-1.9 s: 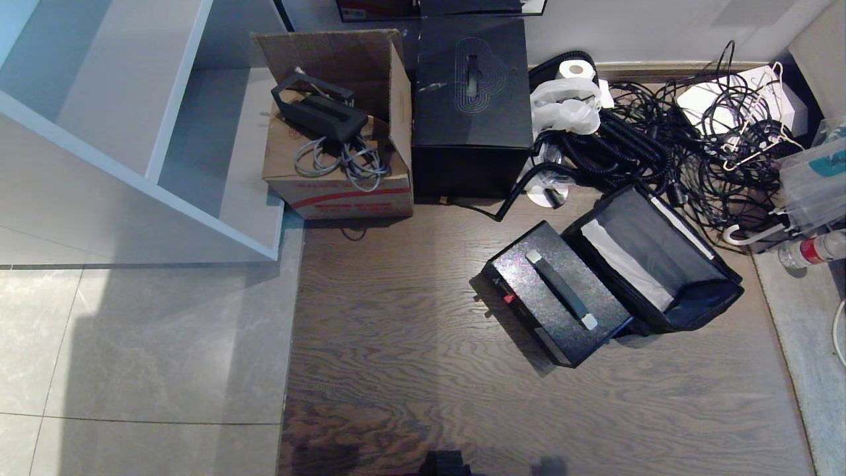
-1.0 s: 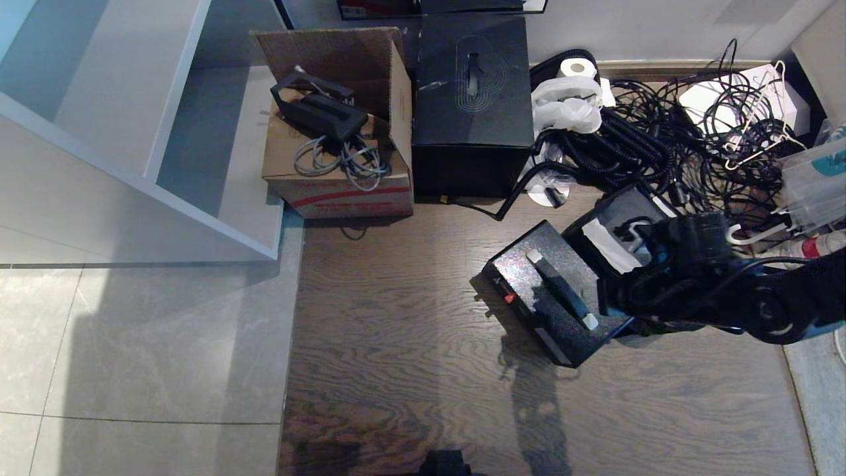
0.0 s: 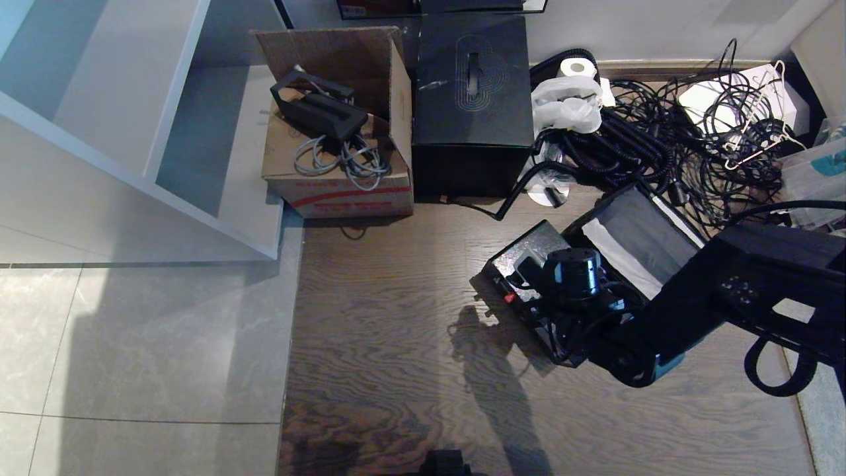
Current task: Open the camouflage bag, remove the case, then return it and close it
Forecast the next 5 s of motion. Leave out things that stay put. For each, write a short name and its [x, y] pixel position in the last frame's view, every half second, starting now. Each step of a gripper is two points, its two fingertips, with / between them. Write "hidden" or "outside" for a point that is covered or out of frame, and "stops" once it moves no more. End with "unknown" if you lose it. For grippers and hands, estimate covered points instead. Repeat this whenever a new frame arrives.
black case with handle: [556, 294] [556, 294] [556, 294] [561, 292] [563, 291] [563, 292] [564, 294] [560, 300] [595, 267] [632, 240] [658, 219]
robot's right gripper: [553, 300]/[586, 265] [555, 297]/[590, 265] [551, 292]/[588, 265] [583, 284]/[623, 260] [588, 285]/[628, 263] [589, 293]/[616, 278] [593, 287]/[597, 285] [587, 281]/[592, 279] [623, 245]/[629, 242] [692, 205]/[700, 202] [733, 171]/[742, 167]

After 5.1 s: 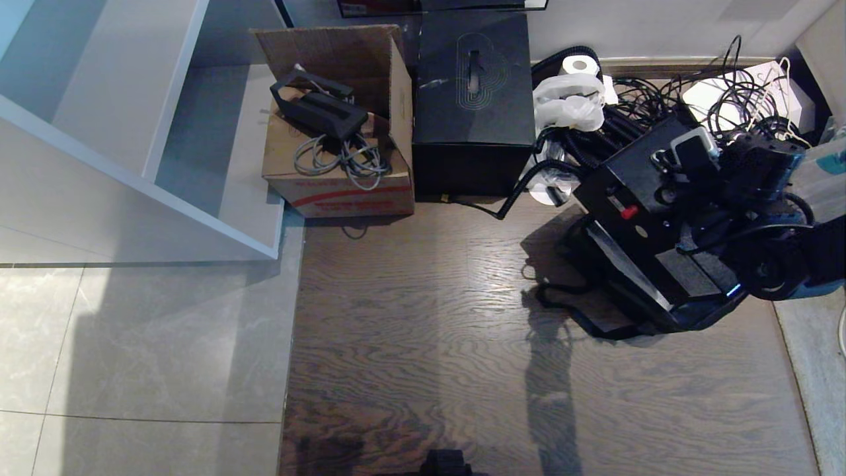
black case with handle: [665, 214] [676, 218] [690, 221] [700, 224] [709, 232] [712, 240] [704, 248] [691, 245] [677, 238] [669, 240] [662, 243]
robot's right gripper: [736, 169]/[744, 165] [743, 175]/[751, 172] [754, 180]/[762, 177] [774, 185]/[782, 182] [776, 193]/[785, 189] [781, 202]/[790, 198] [772, 211]/[780, 208] [750, 204]/[758, 201] [733, 198]/[740, 195] [724, 207]/[731, 204] [713, 216]/[720, 213]

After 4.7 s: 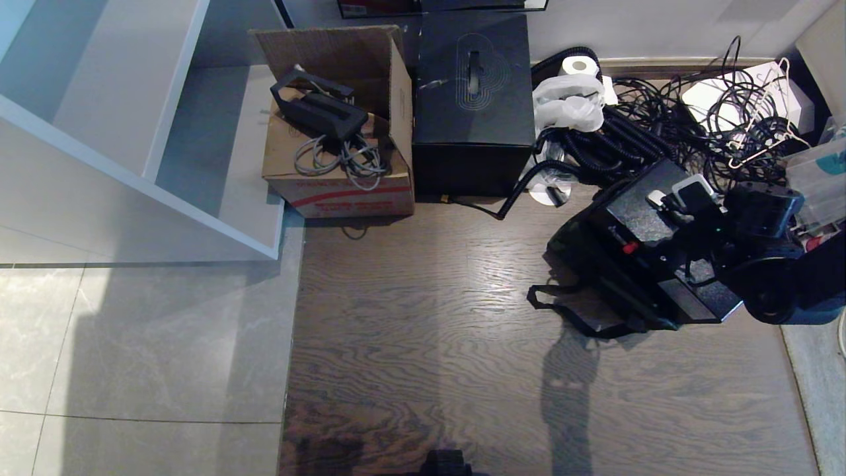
black case with handle: [665, 242] [659, 244] [656, 245] [665, 228] [667, 221] [665, 229] [663, 238] [671, 249] [670, 250] [660, 254] [642, 252]
robot's right gripper: [719, 209]/[726, 206] [704, 217]/[711, 214] [706, 212]/[713, 209] [721, 189]/[728, 186] [719, 187]/[727, 184] [710, 203]/[717, 200] [718, 205]/[726, 202] [725, 216]/[733, 213] [724, 219]/[731, 216] [713, 221]/[721, 218] [688, 220]/[695, 217]

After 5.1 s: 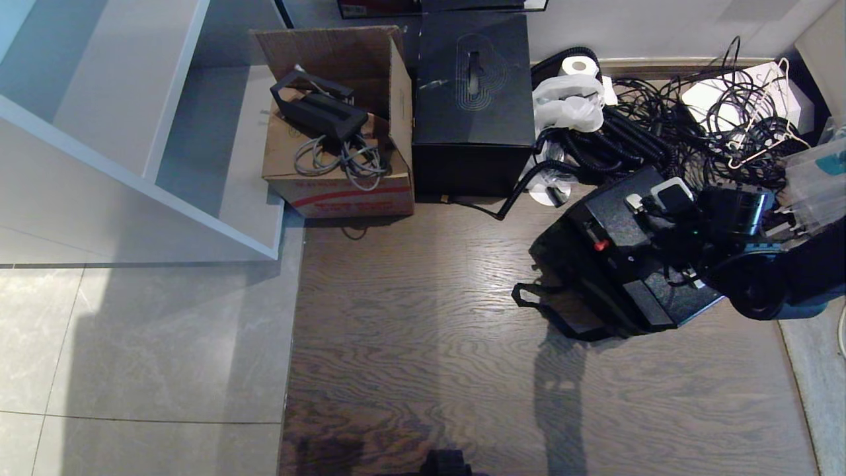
black case with handle: [637, 251] [624, 253] [613, 258] [608, 265] stops
robot's right gripper: [685, 218]/[692, 215] [668, 223]/[674, 220] [654, 231]/[660, 228] [647, 243]/[653, 241] [632, 258]/[665, 242] [629, 290]/[678, 275] [634, 307]/[686, 325] [659, 313]/[711, 341] [669, 320]/[722, 351] [665, 321]/[716, 351] [658, 312]/[706, 340]

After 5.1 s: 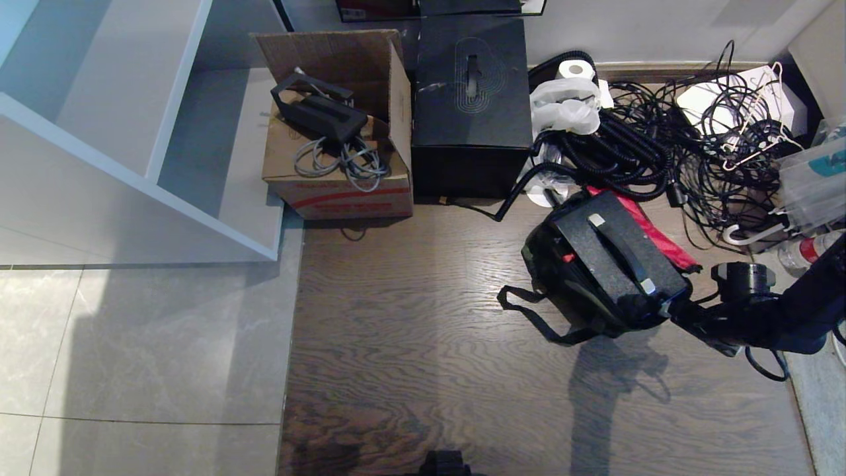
robot's right gripper: [655, 311]/[703, 339] [654, 320]/[678, 333] [671, 313]/[673, 314] [676, 303]/[678, 304] [680, 320]/[682, 321] [663, 329]/[691, 337] [644, 297]/[682, 315] [620, 244]/[652, 274] [624, 199]/[651, 231] [622, 180]/[648, 209] [627, 194]/[641, 208]

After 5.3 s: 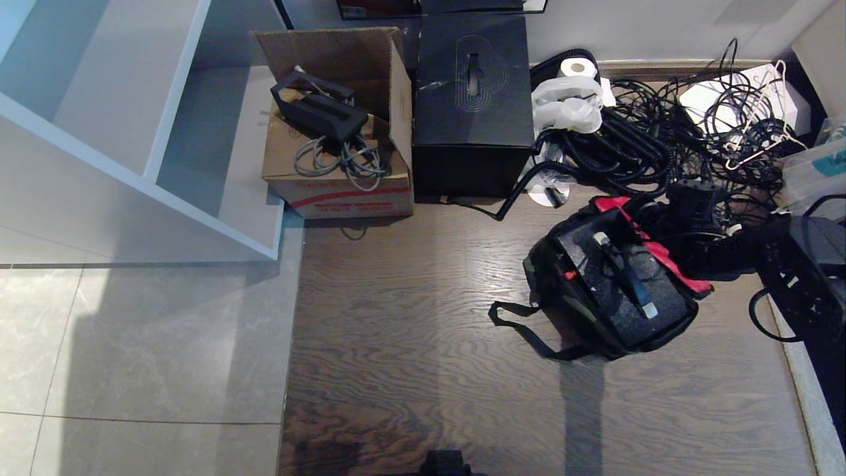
black case with handle: [607, 276] [606, 277] [590, 292] [584, 298] [578, 304] [572, 309] [572, 309] [572, 309] [578, 301] [590, 282] [601, 264]
camouflage bag with red lining: [613, 278] [613, 278] [600, 290] [594, 294] [588, 298] [583, 301] [583, 301] [583, 301] [586, 295] [594, 279] [600, 264]
robot's right gripper: [634, 202]/[635, 203] [631, 220]/[631, 221] [613, 255]/[614, 256] [606, 272]/[606, 272] [620, 278]/[621, 279] [614, 328]/[615, 329] [595, 362]/[596, 362] [589, 371]/[590, 371] [588, 381]/[589, 381] [598, 365]/[599, 365] [652, 317]/[653, 317]

